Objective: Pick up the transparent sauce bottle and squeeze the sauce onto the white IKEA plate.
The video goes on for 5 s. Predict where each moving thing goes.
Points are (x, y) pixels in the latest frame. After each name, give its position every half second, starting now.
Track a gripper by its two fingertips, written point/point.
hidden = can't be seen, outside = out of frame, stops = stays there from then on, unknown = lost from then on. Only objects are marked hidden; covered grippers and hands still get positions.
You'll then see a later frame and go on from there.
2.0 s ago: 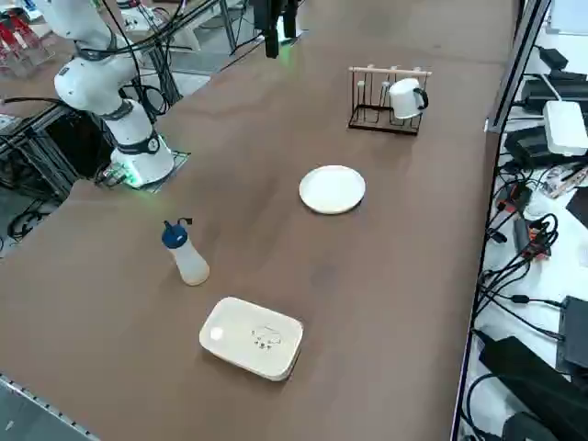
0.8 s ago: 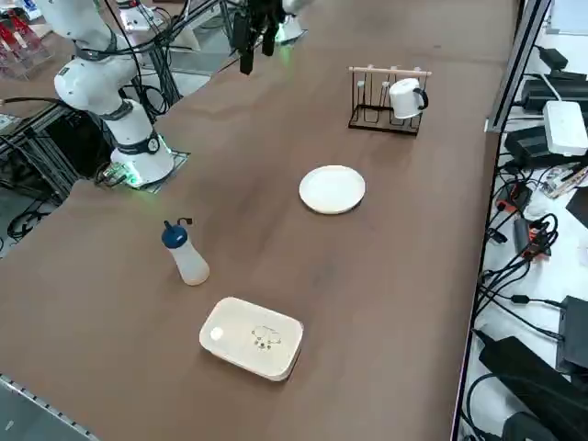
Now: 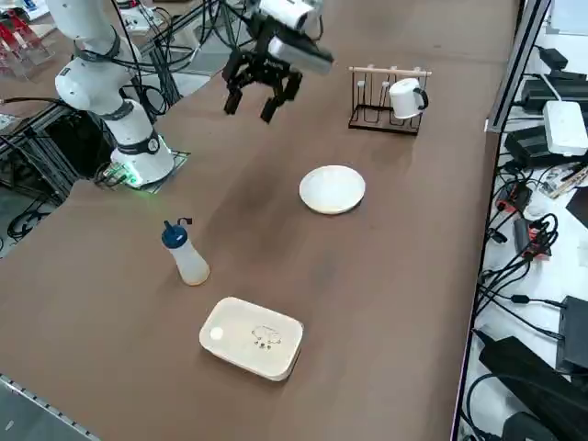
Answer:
transparent sauce bottle with blue cap: (186, 255) (186, 255) (186, 255) (186, 255) (186, 255) (185, 255) (184, 255) (185, 255) (200, 243) (228, 219) (277, 184)
gripper: (228, 113)/(264, 123) (205, 145)/(238, 171) (193, 181)/(218, 212) (196, 212)/(214, 240) (200, 223)/(215, 249) (189, 233)/(200, 258) (169, 241)/(178, 268) (166, 248)/(173, 267) (182, 248)/(189, 262) (208, 219)/(219, 234) (258, 180)/(273, 194)

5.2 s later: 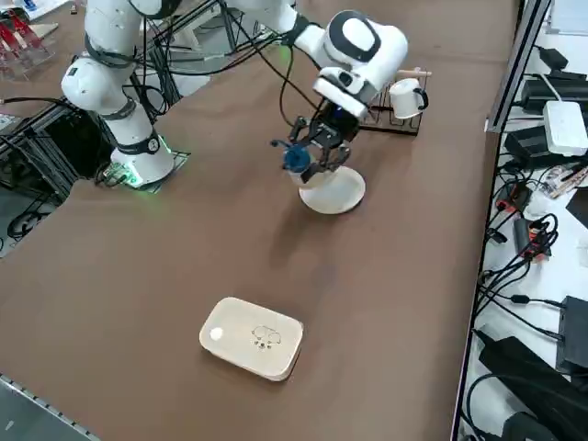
transparent sauce bottle with blue cap: (302, 167) (322, 146) (337, 130) (341, 130) (345, 130) (348, 131) (350, 135) (349, 144) (348, 153) (344, 157) (336, 158)
gripper: (286, 172)/(301, 183) (324, 153)/(338, 160) (319, 142)/(332, 148) (318, 137)/(330, 144) (330, 138)/(342, 142) (338, 135)/(350, 138) (341, 138)/(354, 141) (342, 145)/(355, 148) (341, 152)/(355, 155) (331, 166)/(344, 169) (325, 166)/(338, 169)

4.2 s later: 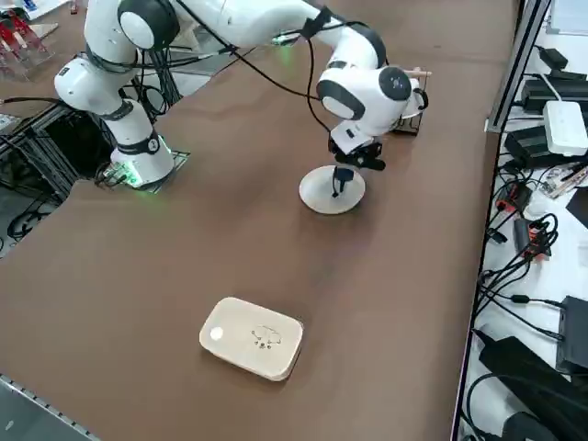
transparent sauce bottle with blue cap: (347, 157) (340, 158) (333, 158) (328, 157) (332, 149) (335, 141) (340, 141) (344, 142) (344, 138) (344, 135) (338, 134)
gripper: (337, 159)/(351, 162) (326, 168)/(340, 171) (322, 163)/(335, 166) (315, 155)/(328, 158) (316, 142)/(329, 145) (327, 136)/(338, 138) (335, 136)/(347, 138) (335, 144)/(348, 147) (334, 146)/(347, 149) (331, 144)/(344, 147) (330, 143)/(343, 147)

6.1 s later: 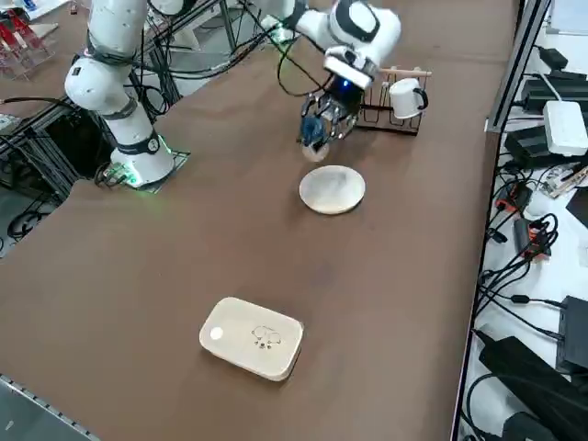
transparent sauce bottle with blue cap: (314, 138) (273, 182) (242, 206) (210, 231) (179, 255) (182, 255) stops
gripper: (301, 142)/(315, 150) (255, 186)/(265, 197) (214, 222)/(221, 234) (177, 247)/(184, 258) (163, 254)/(169, 266) (165, 255)/(173, 268) (174, 245)/(190, 269) (182, 240)/(199, 262) (211, 213)/(227, 236) (257, 179)/(279, 203) (284, 154)/(315, 173)

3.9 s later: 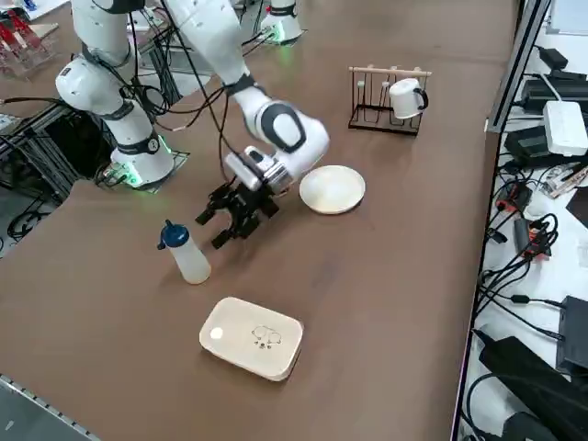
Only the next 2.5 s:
gripper: (199, 222)/(216, 245) (248, 185)/(268, 210) (278, 160)/(307, 182) (292, 141)/(326, 150) (297, 120)/(328, 114) (279, 88)/(305, 68)

